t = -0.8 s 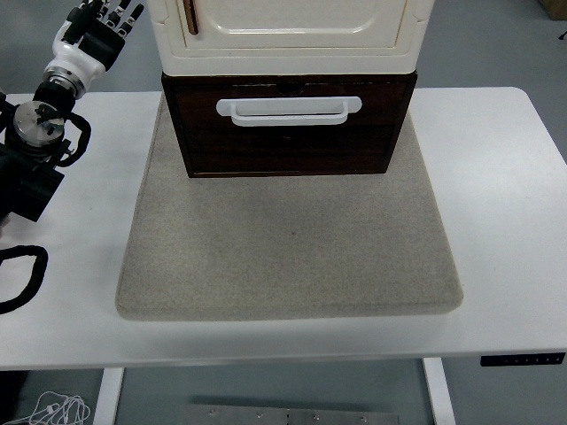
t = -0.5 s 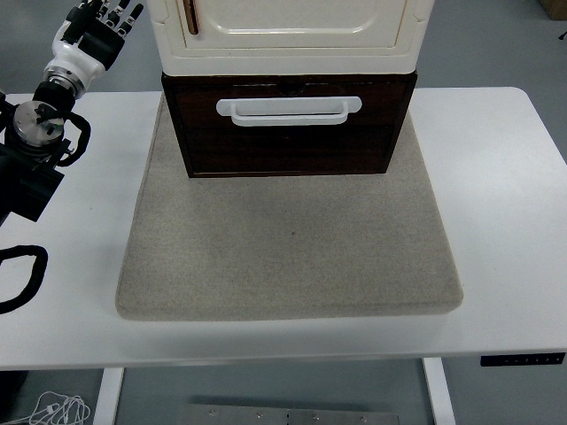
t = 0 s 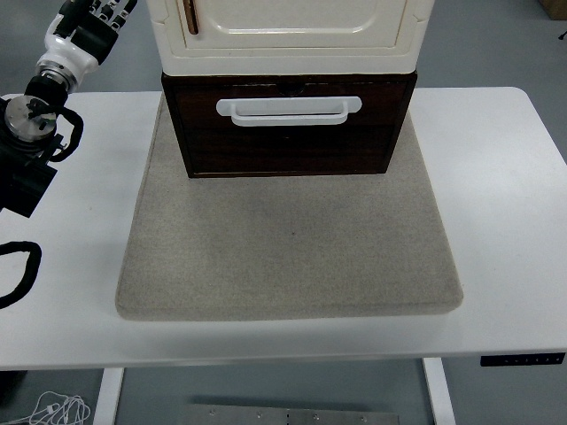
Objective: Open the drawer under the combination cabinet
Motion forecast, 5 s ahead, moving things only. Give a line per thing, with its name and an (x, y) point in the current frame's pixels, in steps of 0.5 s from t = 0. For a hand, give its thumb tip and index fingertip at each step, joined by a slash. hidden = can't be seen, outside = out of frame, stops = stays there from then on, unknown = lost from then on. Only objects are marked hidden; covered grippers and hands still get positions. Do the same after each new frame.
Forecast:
black and white robot hand: (88, 0)/(103, 0) outside outside outside outside (280, 112)/(367, 19) (257, 146)/(330, 69) (243, 168)/(300, 106) (259, 169)/(306, 111) (277, 168)/(319, 110) (276, 170)/(317, 113)

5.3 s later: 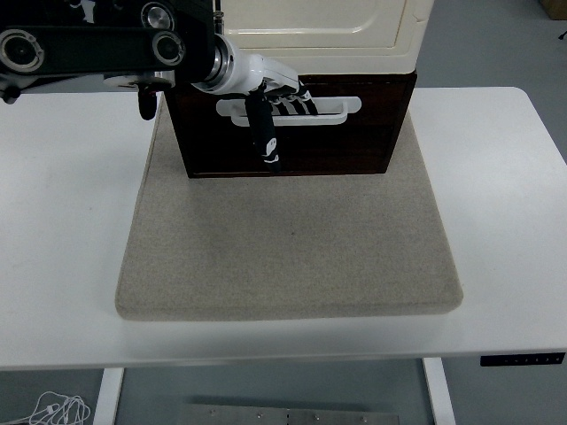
dark wooden drawer with white handle: (290, 109) (290, 112) (290, 119) (291, 125) (292, 129) stops
black and white robot hand: (275, 171)/(315, 114) (270, 179)/(313, 124) (261, 190)/(312, 141) (260, 199)/(316, 152) (261, 202)/(322, 156) (268, 193)/(332, 145) outside outside outside outside outside

